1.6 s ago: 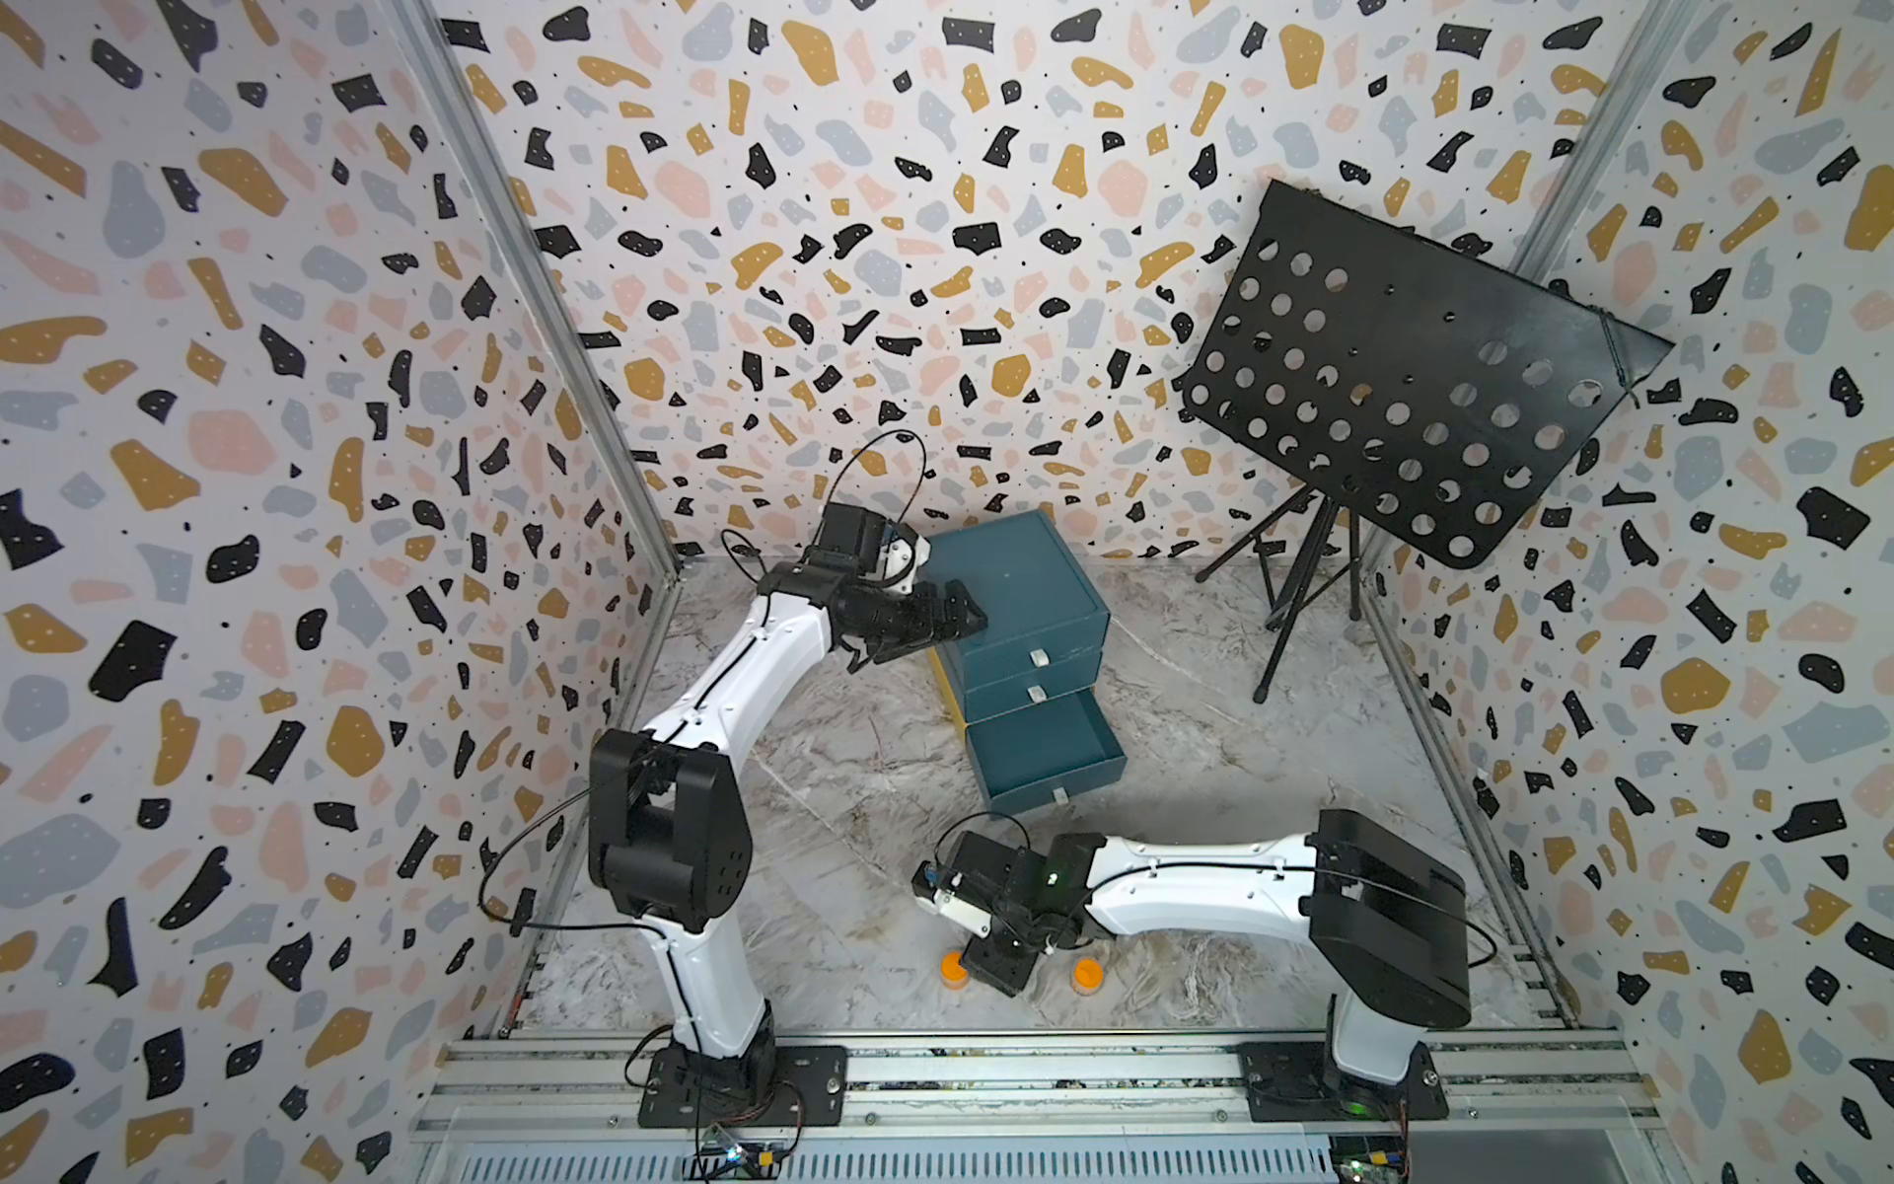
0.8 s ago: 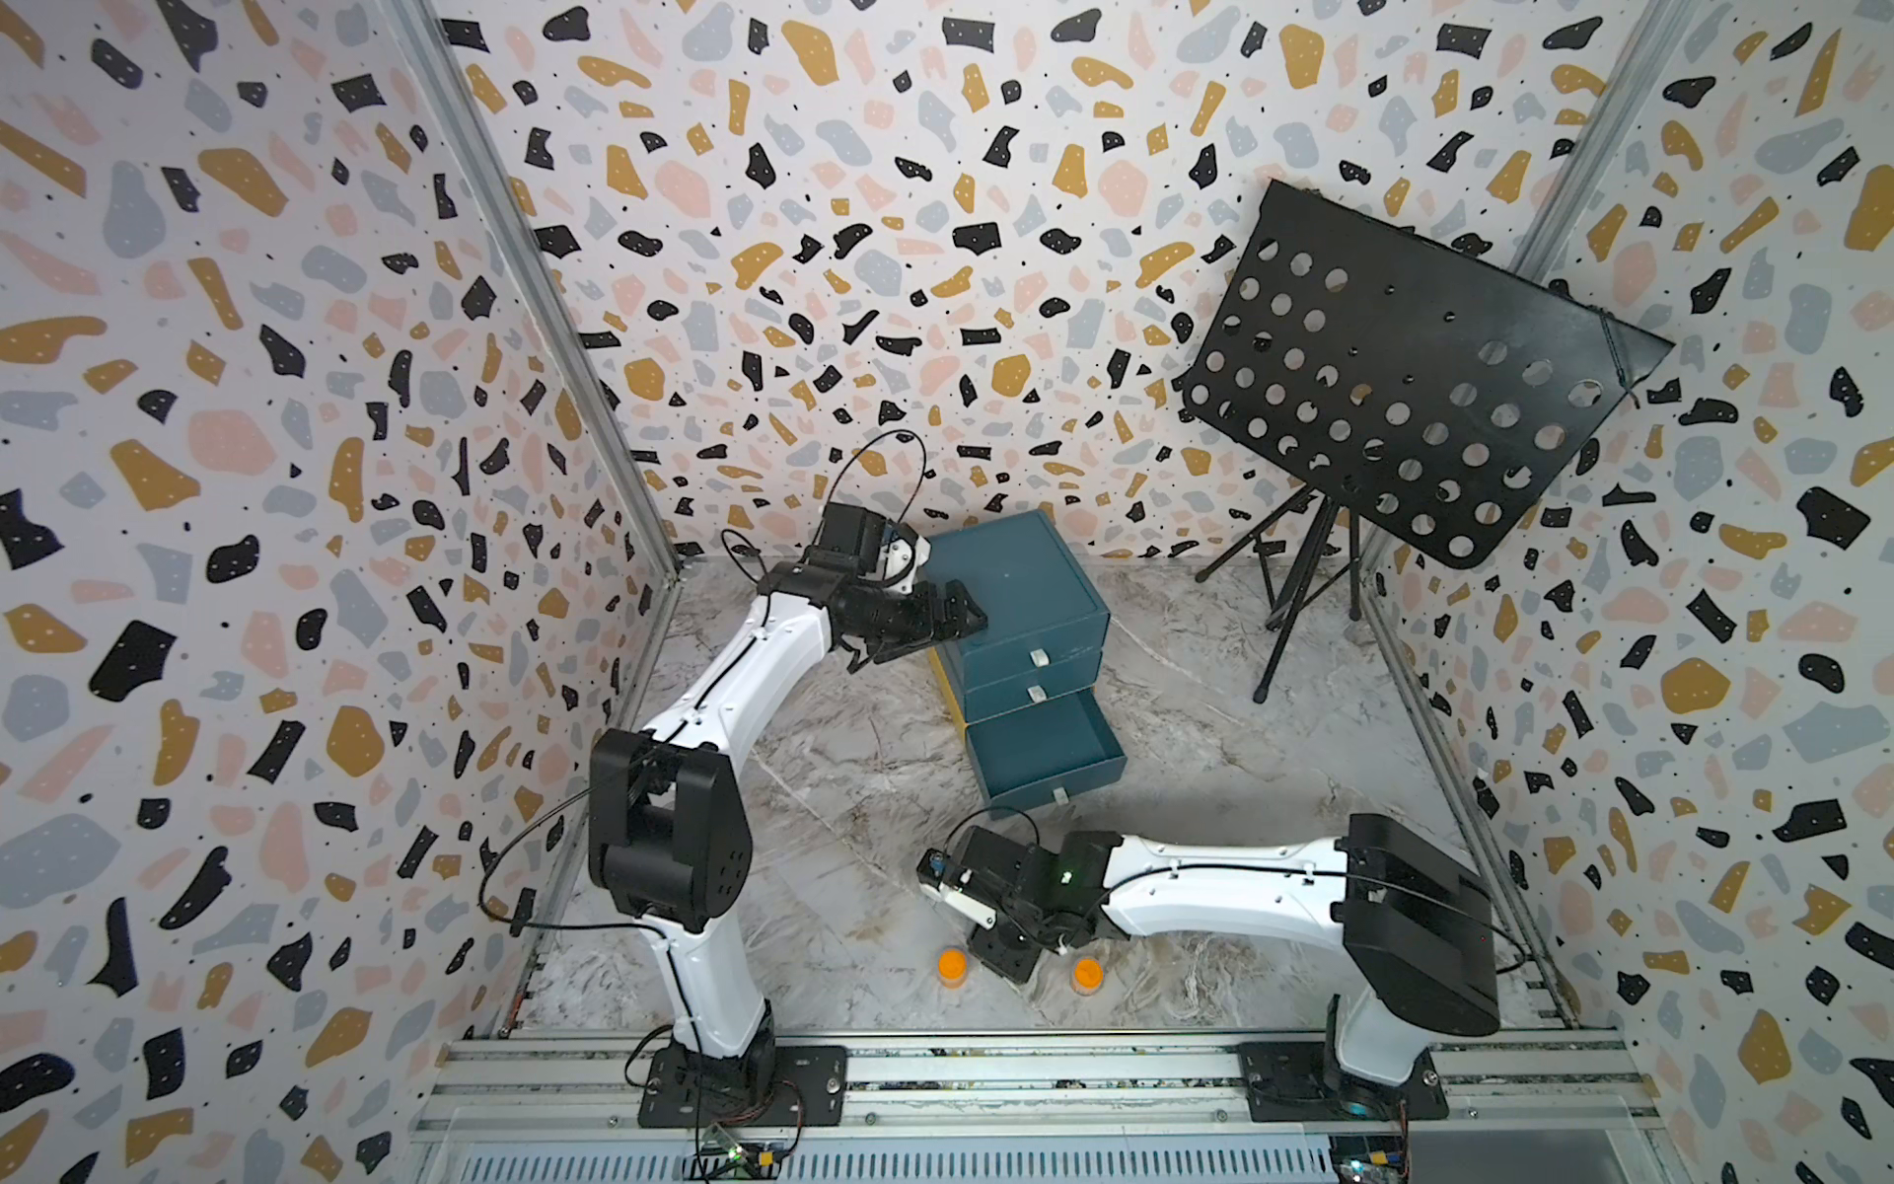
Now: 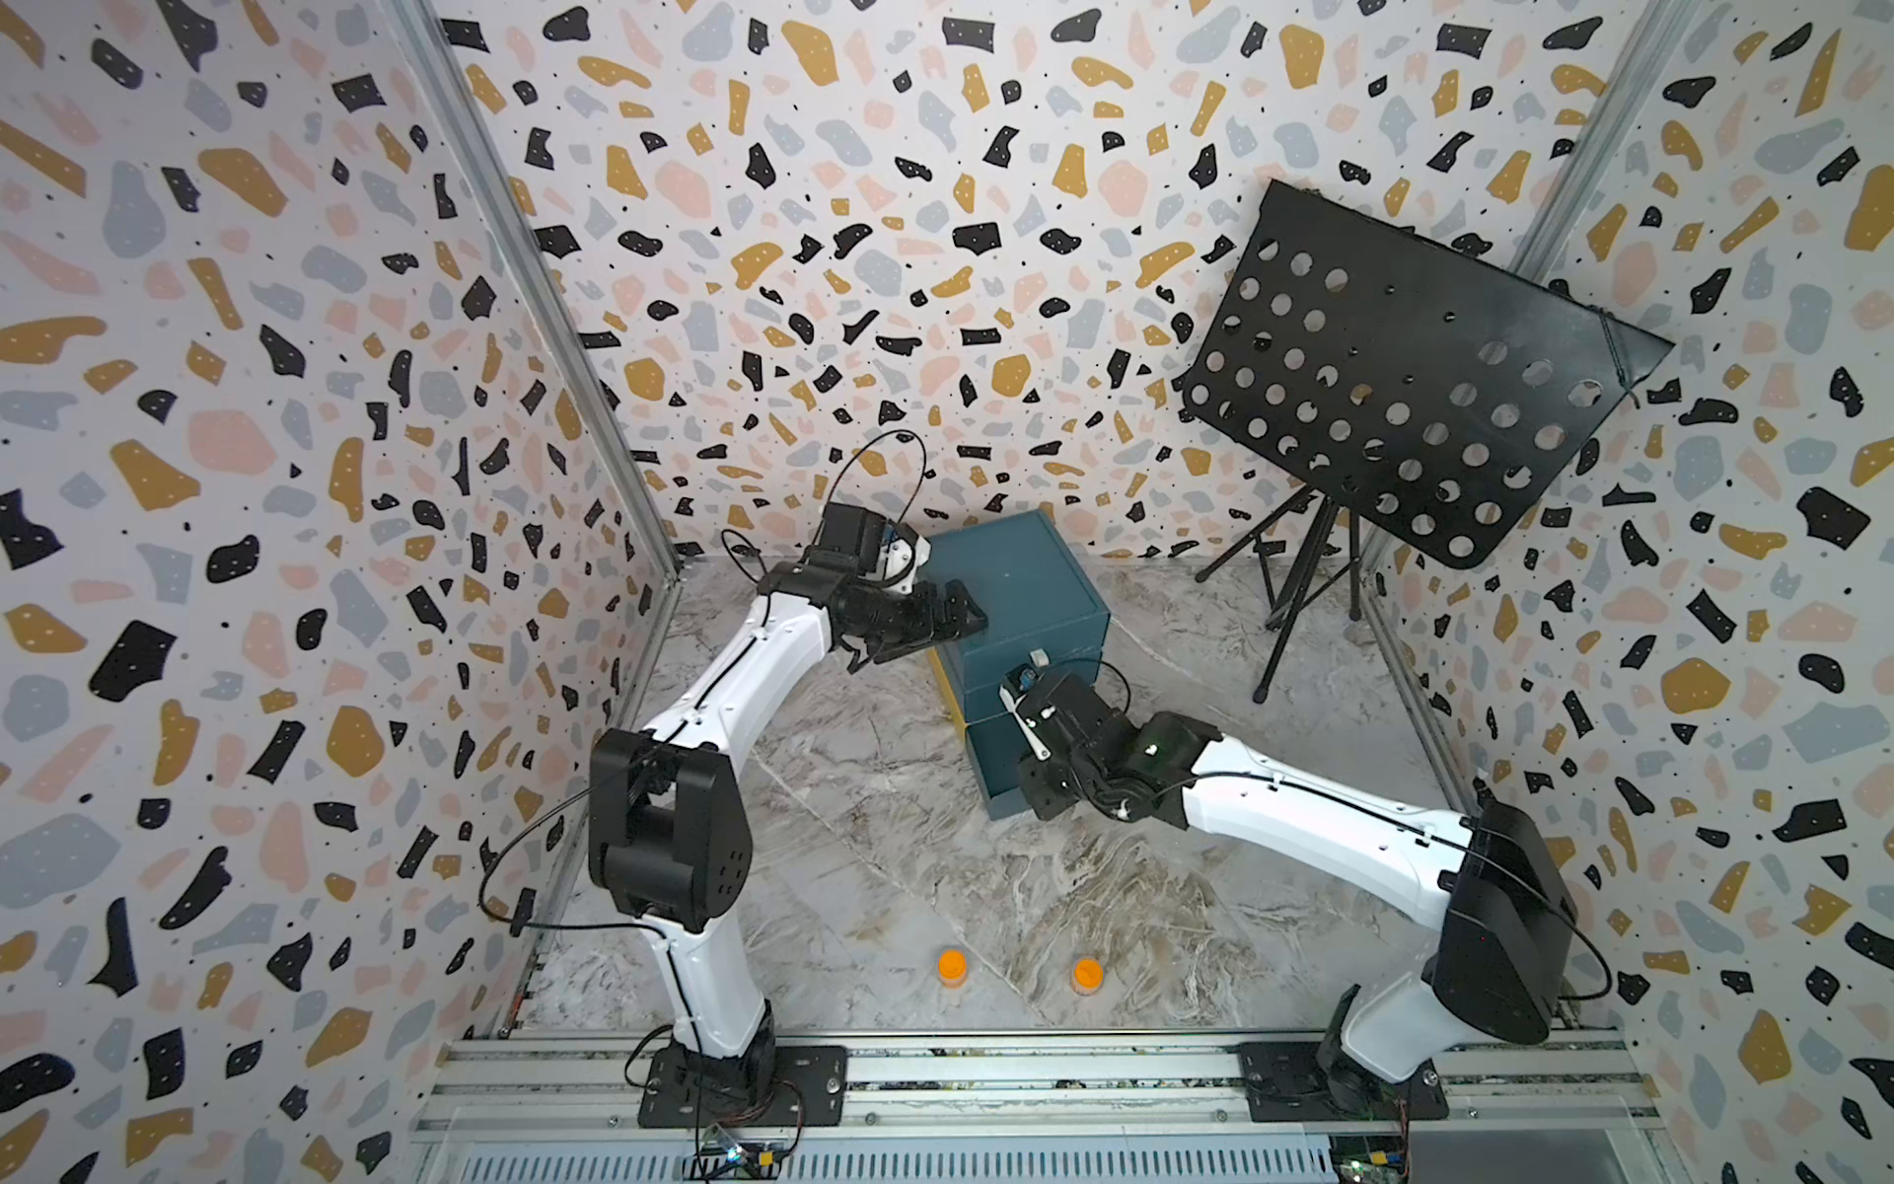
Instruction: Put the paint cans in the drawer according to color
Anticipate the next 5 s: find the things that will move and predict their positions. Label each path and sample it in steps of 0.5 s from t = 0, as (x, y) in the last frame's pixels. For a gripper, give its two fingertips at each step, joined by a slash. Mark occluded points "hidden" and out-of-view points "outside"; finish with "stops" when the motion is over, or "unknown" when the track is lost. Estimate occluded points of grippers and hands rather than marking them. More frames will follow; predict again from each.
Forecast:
right gripper: (1024, 787)/(1048, 814) (1018, 781)/(1040, 810) (1012, 775)/(1033, 807) (974, 839)/(1005, 876) (939, 924)/(978, 967) (928, 960)/(968, 1003) (923, 974)/(965, 1015) (932, 971)/(970, 1007) (974, 880)/(1006, 914) (1014, 794)/(1040, 825) (1027, 773)/(1051, 795)

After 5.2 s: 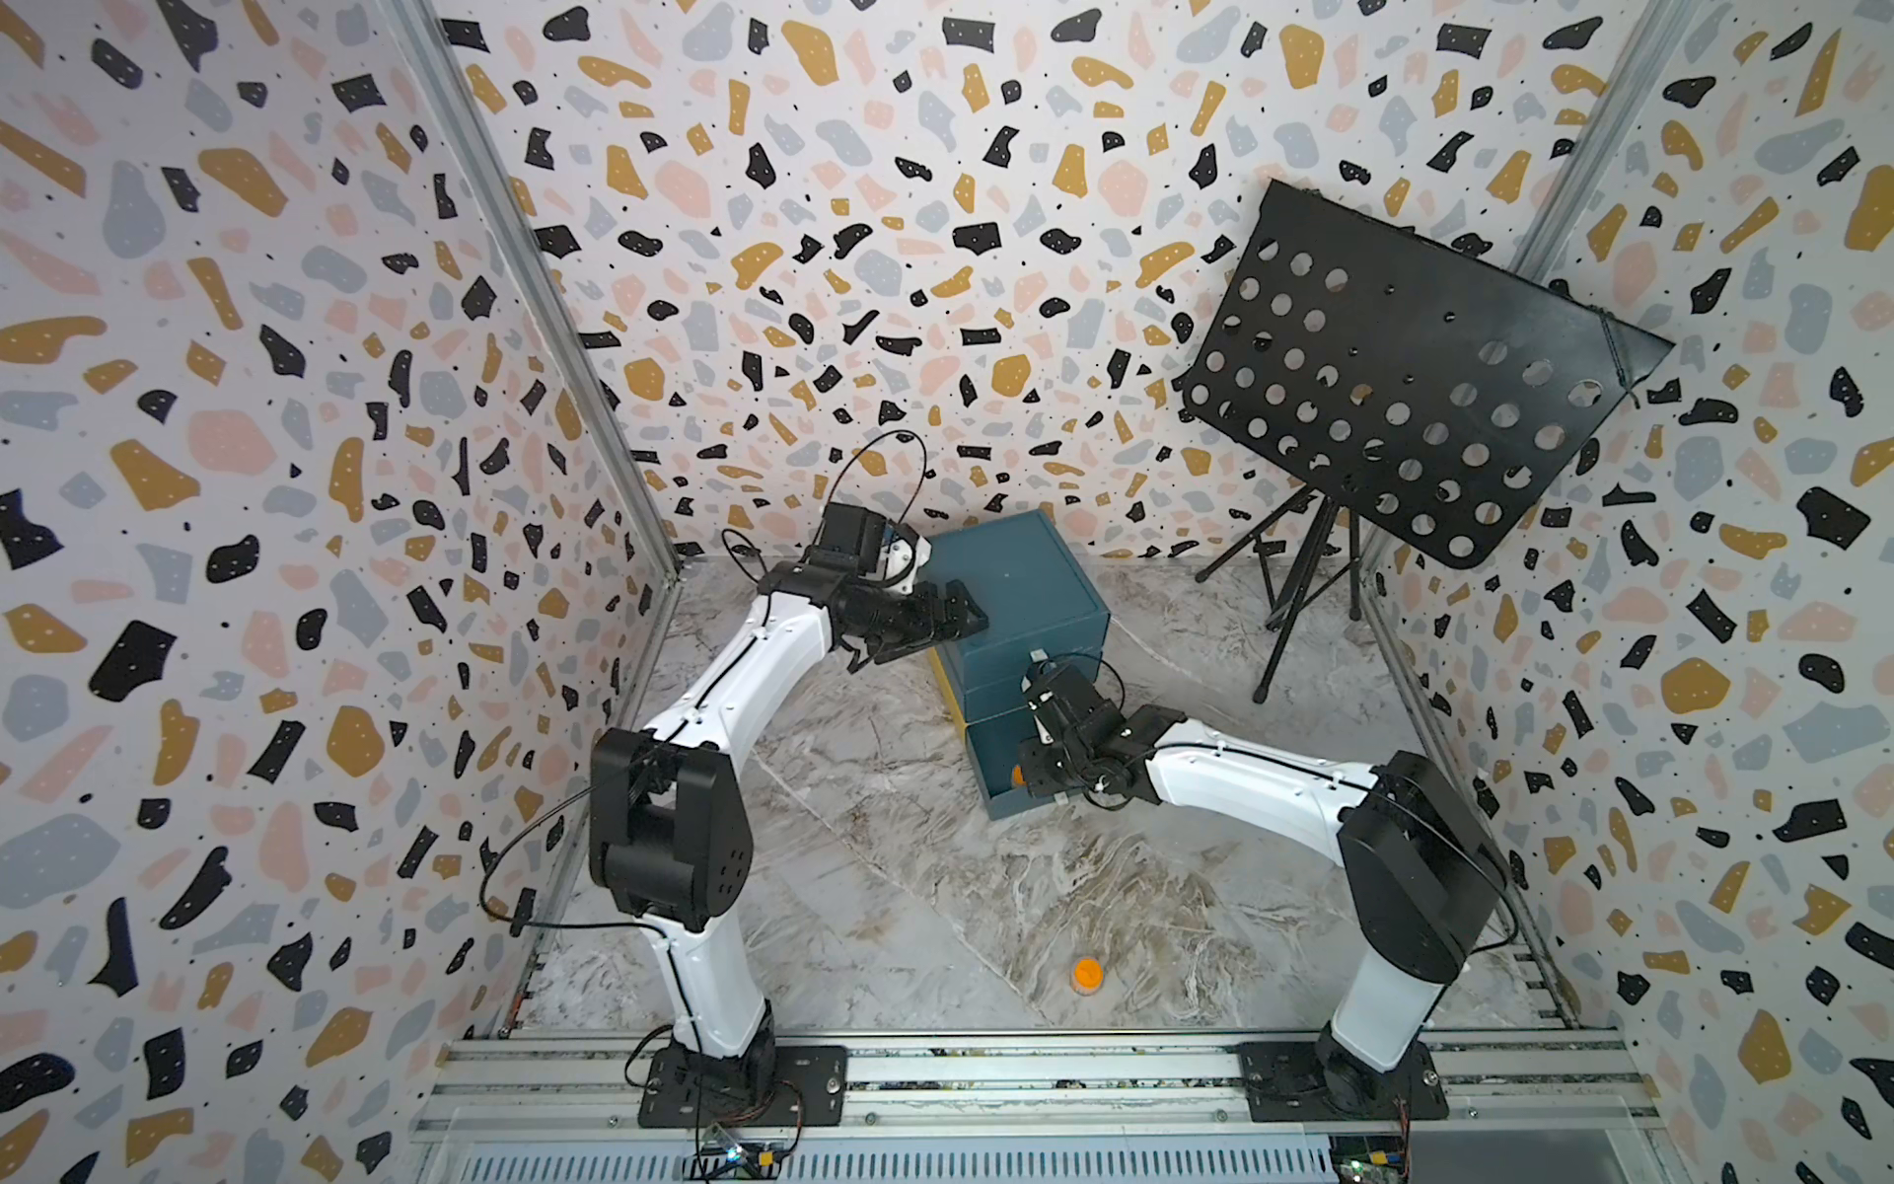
small orange paint can: (1086, 971) (1086, 971) (1086, 971) (1086, 971) hidden hidden hidden hidden (1080, 761) stops
right gripper: (1033, 764)/(1056, 781) (1054, 798)/(1080, 827) (1069, 848)/(1097, 888) (1061, 940)/(1094, 987) (1055, 963)/(1090, 1011) (1061, 947)/(1091, 984) (1072, 813)/(1094, 845) (1088, 736)/(1102, 765) (1080, 728)/(1092, 761) (1125, 764)/(1127, 808) (1092, 773)/(1104, 802)

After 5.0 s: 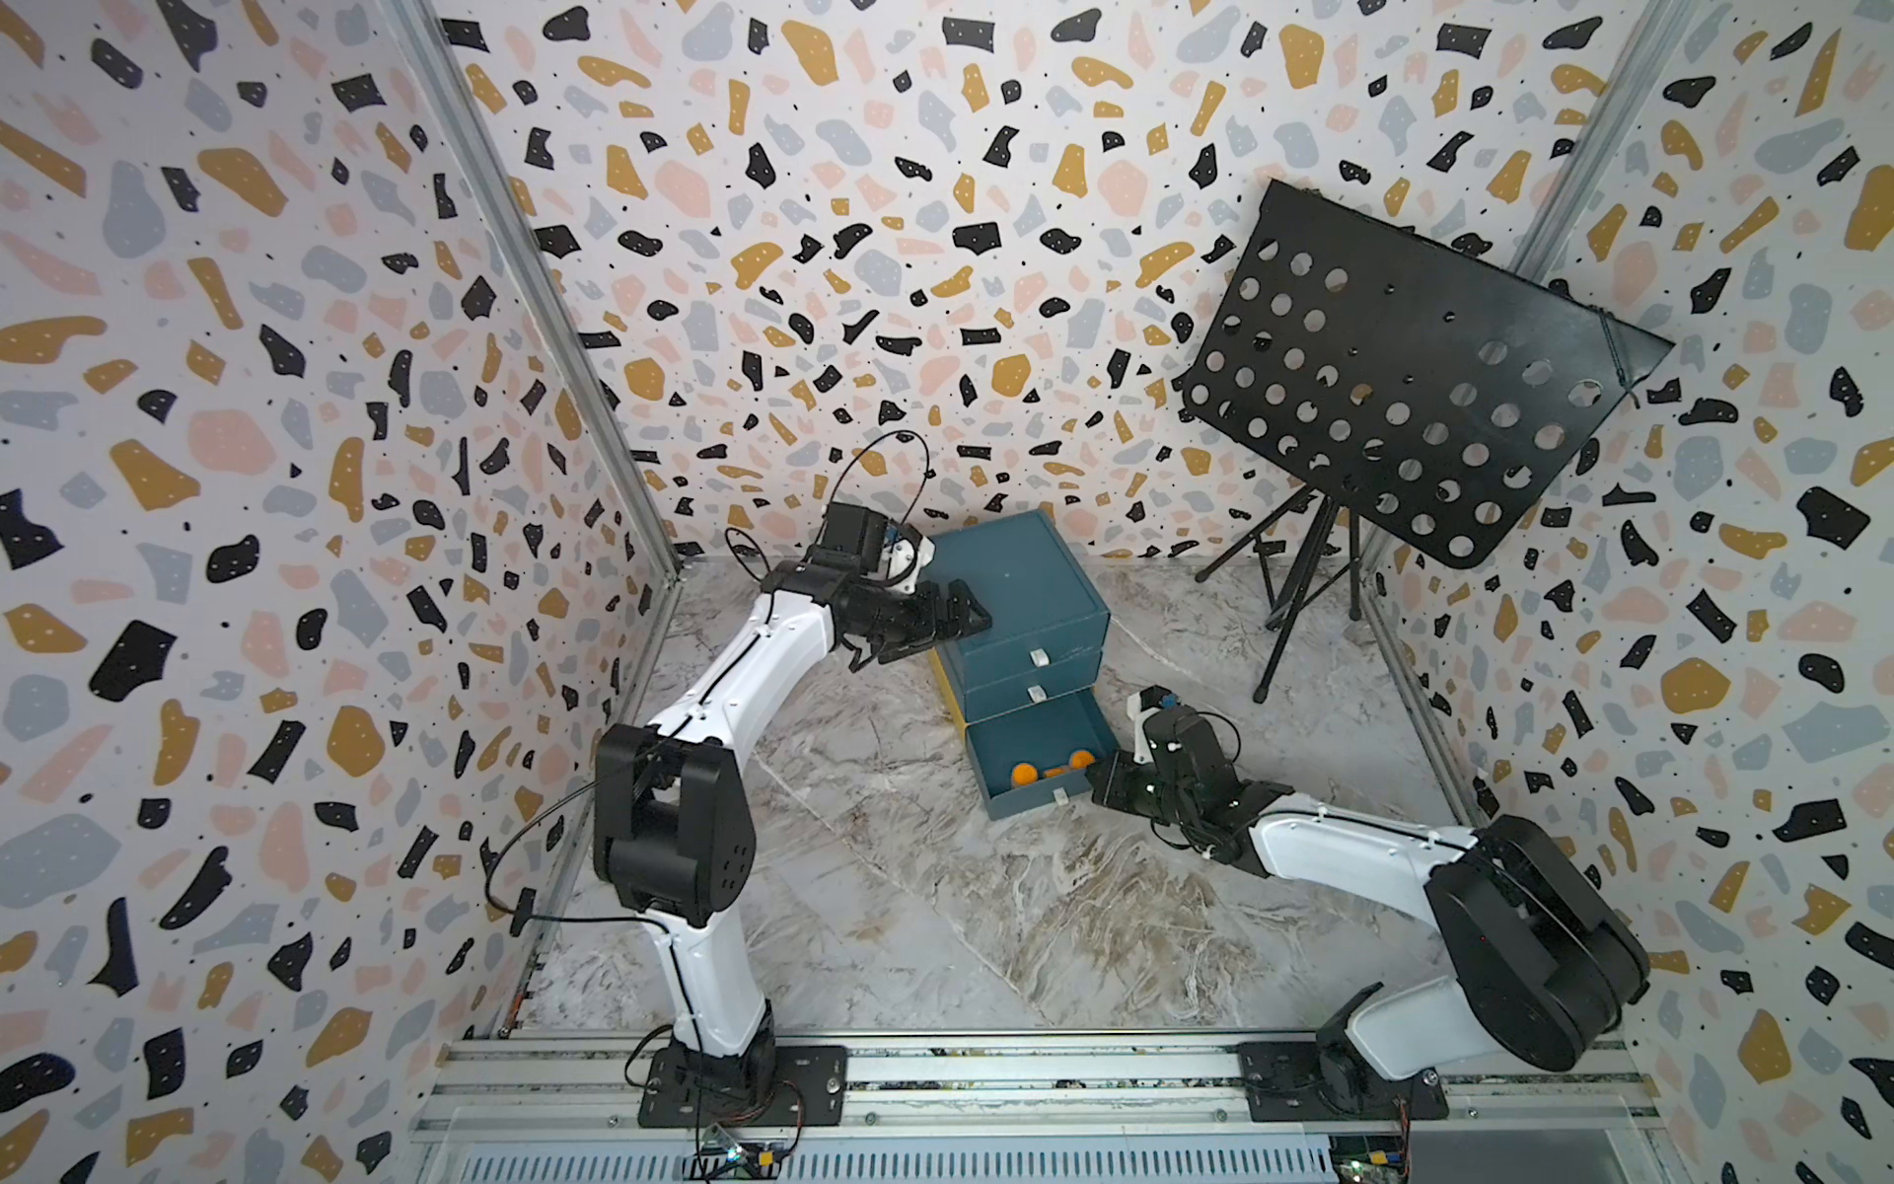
small orange paint can: (1024, 773) (1018, 752) (1003, 722) hidden hidden hidden hidden hidden hidden hidden hidden
small orange paint can: (1054, 773) (1048, 749) (1033, 716) hidden hidden hidden hidden hidden hidden hidden hidden
small orange paint can: (1080, 761) (1074, 737) (1060, 707) hidden hidden hidden hidden hidden hidden hidden hidden
teal drawer: (1045, 749) (1039, 731) (1030, 707) (1024, 693) stops
left gripper: (991, 625)/(971, 595) (991, 625)/(974, 595) (991, 625)/(974, 595) (994, 625)/(974, 595) (994, 625)/(974, 595) (971, 646)/(959, 613) (877, 707)/(909, 680) (729, 780)/(834, 775) (737, 745)/(838, 741) stops
right gripper: (1092, 773)/(1104, 802) (1068, 767)/(1083, 790) (1048, 740)/(1065, 764) (1036, 719)/(1054, 743) (1036, 716)/(1054, 740) (1111, 699)/(1122, 740) (1197, 727)/(1233, 766) (1227, 763)/(1342, 761) (1242, 754)/(1355, 755) (1247, 749)/(1354, 754) (1249, 737)/(1353, 743)

